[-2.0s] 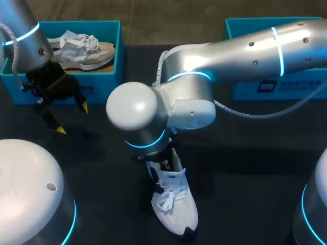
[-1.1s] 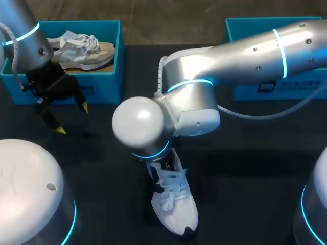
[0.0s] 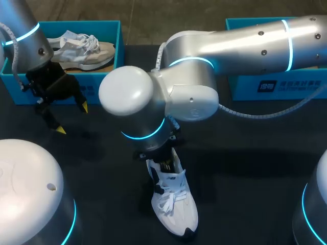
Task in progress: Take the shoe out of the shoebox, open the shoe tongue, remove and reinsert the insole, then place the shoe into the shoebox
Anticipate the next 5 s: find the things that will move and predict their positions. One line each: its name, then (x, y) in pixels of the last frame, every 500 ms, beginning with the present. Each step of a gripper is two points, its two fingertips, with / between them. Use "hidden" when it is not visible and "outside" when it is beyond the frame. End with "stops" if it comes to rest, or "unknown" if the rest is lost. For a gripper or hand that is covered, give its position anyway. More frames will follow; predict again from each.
robot's right gripper: (166, 162)/(166, 162) (165, 167)/(168, 167) (155, 171)/(176, 167) (150, 175)/(179, 168) (152, 181)/(182, 173) (158, 180)/(188, 169) (157, 195)/(188, 182) (165, 196)/(179, 189) (167, 179)/(179, 176) (163, 172)/(174, 170) (166, 175)/(174, 173)

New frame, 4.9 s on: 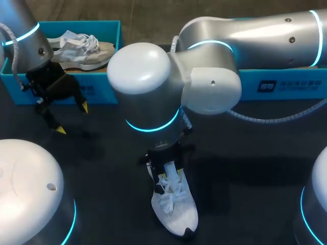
robot's right gripper: (166, 175)/(176, 173) (164, 173)/(172, 172) (163, 164)/(174, 163) (152, 160)/(171, 151) (146, 160)/(166, 136) (153, 153)/(161, 125) (158, 150)/(154, 122) (158, 150)/(153, 125) (160, 153)/(155, 128) (160, 152)/(155, 129) (162, 153)/(157, 132)

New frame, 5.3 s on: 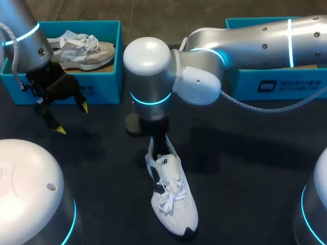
white sneaker with black trim: (172, 188) (174, 183) (181, 163) (186, 147) (202, 121) (217, 98) (239, 80) (262, 62) (262, 56) (276, 46) (288, 39)
robot's right gripper: (160, 148)/(158, 138) (160, 141)/(159, 137) (169, 113)/(168, 108) (178, 109)/(177, 105) (192, 80)/(191, 76) (206, 61)/(206, 58) (215, 49)/(214, 45) (248, 28)/(247, 24) (249, 25)/(248, 22) (261, 17)/(259, 13) (274, 12)/(272, 9)

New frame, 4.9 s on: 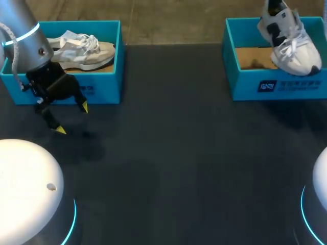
white sneaker with black trim: (289, 39) (286, 41) (275, 40) (268, 38) (269, 37) (273, 36) (276, 35) (277, 35) (287, 35) (294, 37) (287, 45)
robot's right gripper: (271, 11)/(270, 8) (281, 15)/(281, 11) (290, 18)/(292, 15) (300, 24)/(304, 22) (308, 29)/(312, 27) (316, 32)/(321, 31) (319, 35)/(324, 34) (320, 34)/(325, 34) outside outside outside

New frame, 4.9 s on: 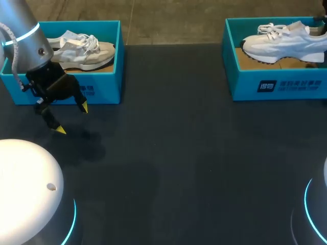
white sneaker with black trim: (287, 44) (285, 47) (286, 49) (287, 53) (284, 61) (283, 65) (283, 68) (283, 69) stops
robot's right gripper: (326, 46)/outside (324, 50)/outside (321, 53)/(325, 53) (326, 58)/outside (321, 67)/(325, 67) (320, 70)/(324, 70) (318, 76)/(323, 75) (317, 77)/(321, 77) (319, 75)/(323, 75) (319, 78)/(323, 77) (314, 79)/(326, 79)

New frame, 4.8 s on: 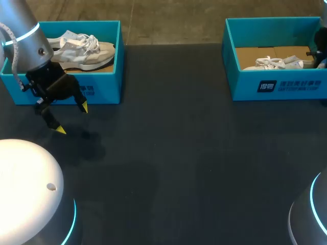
robot's left gripper: (84, 113)/(65, 132) (84, 113)/(65, 132) (84, 113)/(65, 132) (84, 113)/(65, 132) (84, 113)/(65, 132) (84, 113)/(65, 132) (71, 97)/(49, 114) (46, 57)/(21, 71) (45, 54)/(20, 67) (41, 42)/(16, 48) (41, 30)/(18, 33)
robot's right gripper: (319, 78)/(323, 78) (307, 75)/outside (306, 64)/outside (306, 50)/outside (299, 45)/(326, 45) stops

